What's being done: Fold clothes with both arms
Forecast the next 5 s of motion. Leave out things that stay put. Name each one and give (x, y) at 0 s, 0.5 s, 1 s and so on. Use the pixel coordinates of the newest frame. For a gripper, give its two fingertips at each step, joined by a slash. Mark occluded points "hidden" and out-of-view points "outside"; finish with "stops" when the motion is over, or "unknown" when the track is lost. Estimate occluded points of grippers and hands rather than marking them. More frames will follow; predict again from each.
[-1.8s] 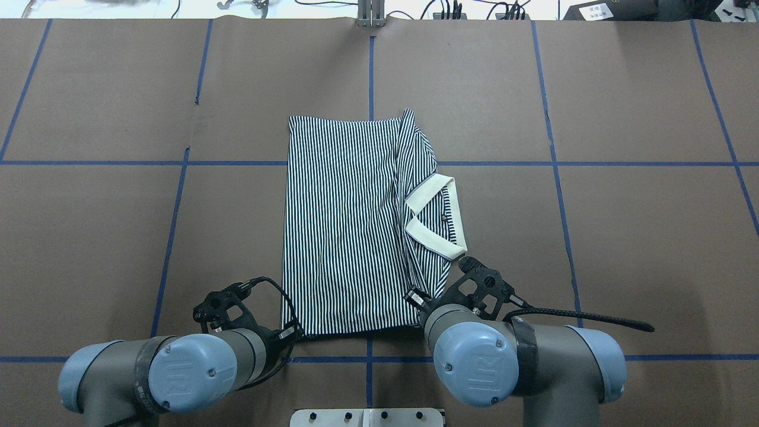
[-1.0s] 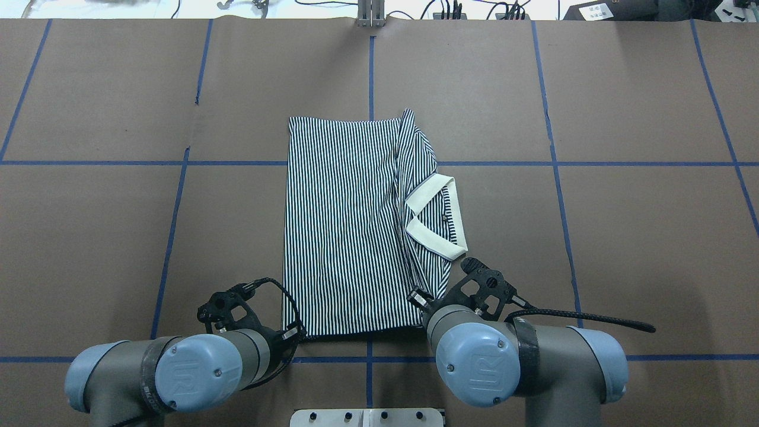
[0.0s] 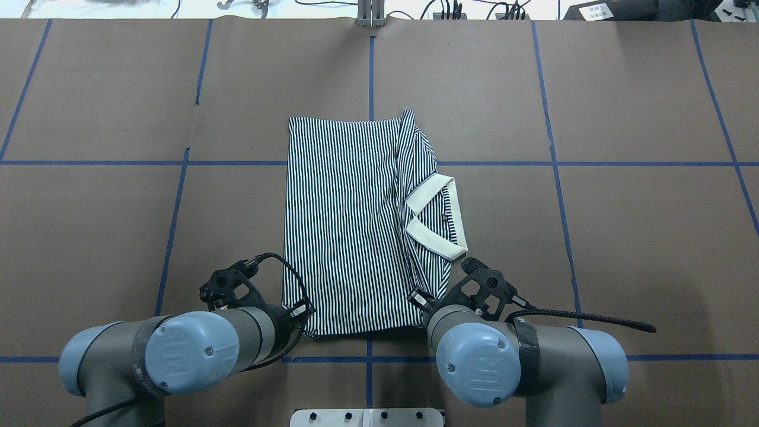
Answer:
striped shirt with white collar: (364, 227) (372, 239) (374, 231) (375, 220) (374, 210) stops
robot's left gripper: (299, 320)/(300, 320) (293, 319)/(294, 319) (284, 295)/(284, 295) (283, 212)/(283, 211) (292, 161)/(292, 160) (270, 134)/(287, 128) (222, 145)/(264, 135) (67, 106)/(111, 111) outside outside outside
robot's right gripper: (433, 306)/(435, 307) (441, 308)/(442, 309) (456, 284)/(458, 285) (442, 208)/(444, 209) (427, 160)/(429, 161) (429, 98)/(457, 119) (490, 87)/(525, 110) (640, 80)/(679, 93) outside outside outside

